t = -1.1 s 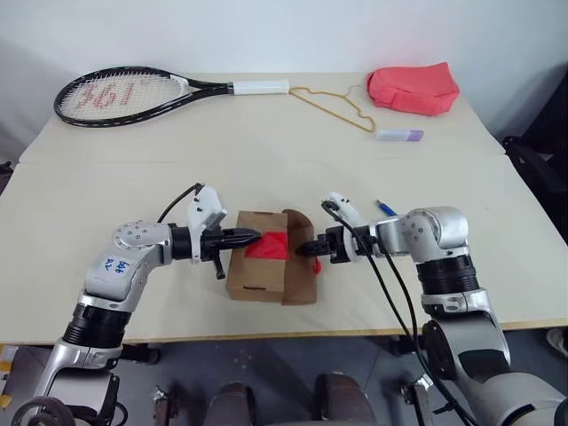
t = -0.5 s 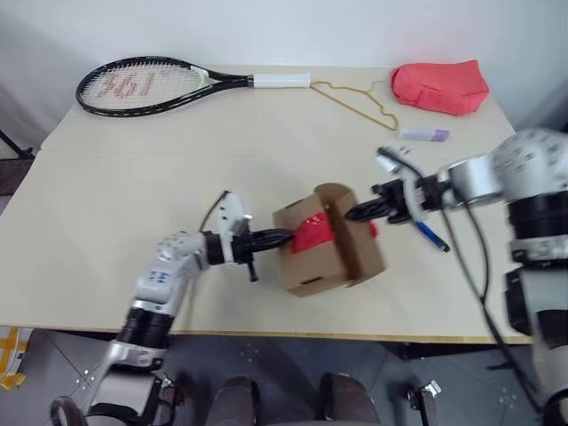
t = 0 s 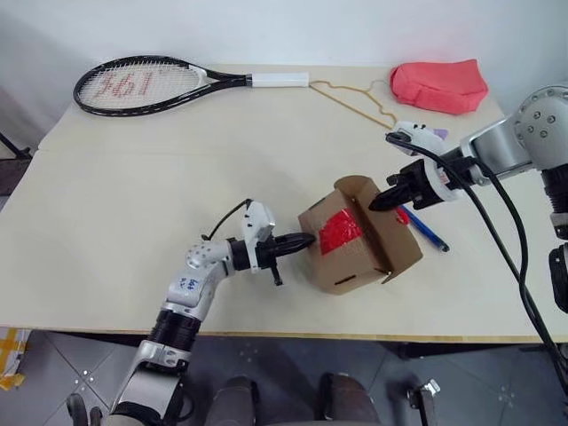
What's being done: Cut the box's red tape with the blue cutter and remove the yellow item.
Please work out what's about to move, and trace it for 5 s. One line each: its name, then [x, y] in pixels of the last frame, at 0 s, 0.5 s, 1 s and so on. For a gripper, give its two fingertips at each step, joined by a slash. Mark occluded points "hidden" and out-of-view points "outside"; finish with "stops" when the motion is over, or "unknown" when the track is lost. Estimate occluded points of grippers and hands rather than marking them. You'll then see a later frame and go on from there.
cardboard box with red tape: [359, 236] [333, 240] [329, 235] [329, 234] [334, 240] [342, 243] [330, 241] [341, 241] [341, 240] [353, 238] [363, 237]
yellow and white plush pill: hidden hidden hidden hidden hidden [291, 252] [283, 251] [291, 250] [291, 249] [302, 249] [269, 211]
left gripper: [315, 237]/[314, 240] [291, 251]/[290, 254] [305, 244]/[305, 247] [303, 242]/[303, 245] [276, 248]/[278, 255] [250, 249]/[257, 263] [198, 245]/[214, 271] [171, 250]/[188, 278] [280, 218]/[282, 252] [302, 233]/[303, 250] [260, 200]/[267, 209]
right gripper: [369, 206]/[369, 209] [333, 207]/[333, 209] [332, 203]/[332, 206] [341, 203]/[341, 206] [351, 217]/[350, 220] [359, 225]/[358, 228] [427, 204]/[421, 255] [424, 232]/[412, 289] [456, 243]/[436, 298] [451, 236]/[425, 291] [405, 230]/[387, 286]

